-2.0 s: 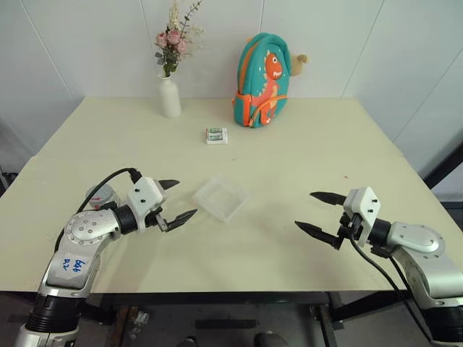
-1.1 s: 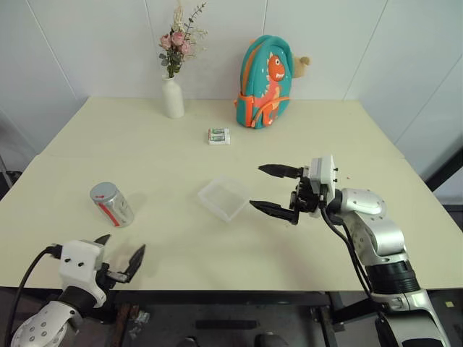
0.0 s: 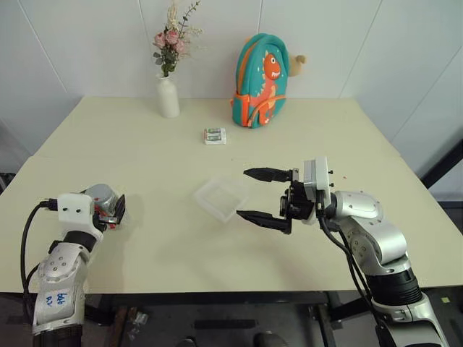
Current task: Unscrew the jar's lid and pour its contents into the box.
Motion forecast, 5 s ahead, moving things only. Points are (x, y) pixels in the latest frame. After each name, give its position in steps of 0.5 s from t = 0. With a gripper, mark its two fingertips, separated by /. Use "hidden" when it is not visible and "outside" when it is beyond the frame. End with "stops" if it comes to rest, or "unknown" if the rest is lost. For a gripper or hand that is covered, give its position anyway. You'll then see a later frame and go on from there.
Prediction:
silver jar with red stripe: (110, 206) (133, 202) (161, 197) (190, 194) (205, 194) (208, 198) (213, 203) (220, 207) (222, 208) (221, 207) (217, 206)
grey jar lid with red mark: (101, 193) (125, 186) (155, 178) (187, 173) (202, 173) (208, 177) (214, 182) (222, 186) (224, 187) (223, 186) (218, 185)
left gripper: (88, 189)/(124, 194) (125, 183)/(150, 191) (170, 177)/(184, 191) (207, 174)/(216, 191) (221, 174)/(229, 190) (228, 180)/(234, 197) (235, 185)/(240, 205) (245, 190)/(249, 211) (248, 190)/(251, 212) (247, 189)/(251, 211) (242, 188)/(247, 209)
right gripper: (243, 172)/(236, 211) (238, 159)/(227, 196) (230, 144)/(217, 178) (215, 140)/(199, 172) (205, 155)/(188, 185) (208, 160)/(194, 189) (213, 168)/(203, 196) (219, 172)/(212, 202) (220, 173)/(215, 207) (218, 173)/(216, 210) (209, 170)/(207, 204)

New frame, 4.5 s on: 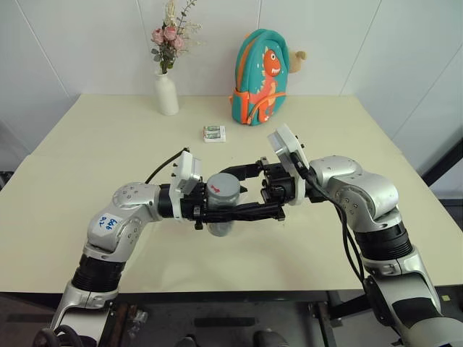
silver jar with red stripe: (221, 207) (217, 206) (213, 205) stops
grey jar lid with red mark: (223, 186) (218, 185) (213, 184) (210, 182) (210, 183) stops
left gripper: (247, 189)/(251, 211) (242, 188)/(247, 209) (237, 186)/(242, 207) (234, 183)/(240, 204) (235, 184)/(240, 206) stops
right gripper: (218, 173)/(216, 210) (209, 170)/(207, 204) (200, 166)/(199, 198) (216, 164)/(214, 194) (228, 160)/(225, 189) (204, 160)/(201, 192) (227, 152)/(224, 180) (218, 157)/(220, 189) (203, 165)/(202, 198) (213, 160)/(213, 192) (243, 156)/(242, 184)

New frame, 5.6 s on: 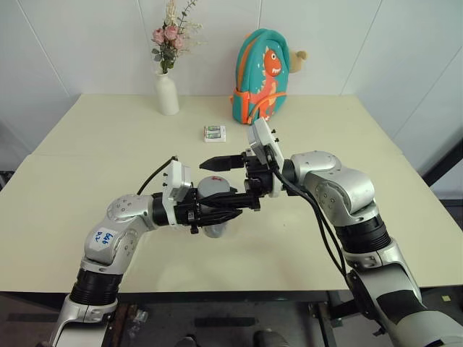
silver jar with red stripe: (214, 209) (213, 206) (214, 208) (215, 208) (215, 208) (215, 207) (215, 207) (215, 208) (214, 208) (212, 209) (203, 202)
grey jar lid with red mark: (213, 188) (213, 185) (214, 187) (214, 188) (213, 186) (213, 186) (214, 186) (214, 187) (213, 187) (222, 161) (259, 146)
left gripper: (237, 190)/(242, 211) (237, 187)/(242, 207) (237, 189)/(243, 210) (237, 189)/(243, 210) (238, 189)/(243, 210) (237, 188)/(242, 209) (238, 189)/(243, 210) (238, 189)/(243, 210) (237, 189)/(243, 211) (235, 191)/(240, 212) (224, 184)/(230, 203)
right gripper: (199, 166)/(198, 200) (206, 162)/(205, 196) (223, 155)/(224, 187) (220, 156)/(221, 187) (202, 165)/(202, 199) (208, 169)/(208, 203) (212, 169)/(214, 202) (211, 171)/(215, 203) (207, 173)/(211, 203) (216, 150)/(215, 170) (257, 138)/(249, 152)

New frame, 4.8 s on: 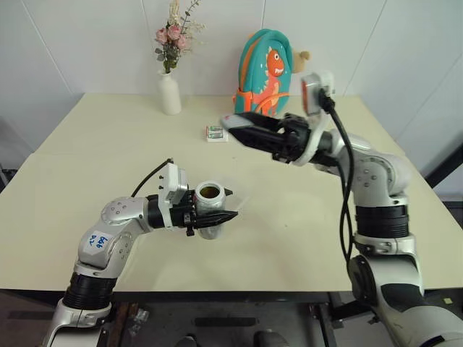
silver jar with red stripe: (210, 210) (192, 190) (181, 163) (189, 157) (191, 153) (207, 148) (199, 144) (149, 152) (109, 171) (108, 176) (106, 181)
grey jar lid with red mark: (237, 122) (293, 182) (315, 206) hidden hidden hidden hidden hidden (315, 206) stops
left gripper: (233, 192)/(238, 213) (210, 171)/(219, 187) (195, 145)/(206, 159) (196, 139)/(210, 157) (203, 136)/(208, 152) (218, 148)/(232, 145) (209, 143)/(223, 143) (148, 137)/(164, 146) (96, 156)/(121, 161) (94, 177)/(119, 187) (91, 198)/(118, 213)
right gripper: (233, 114)/(227, 130) (292, 175)/(282, 186) (300, 184)/(287, 204) (272, 174)/(261, 205) (273, 184)/(261, 211) (271, 181)/(257, 205) (270, 181)/(255, 203) (272, 184)/(258, 207) (273, 184)/(261, 210) (273, 186)/(262, 213) (273, 187)/(263, 216)

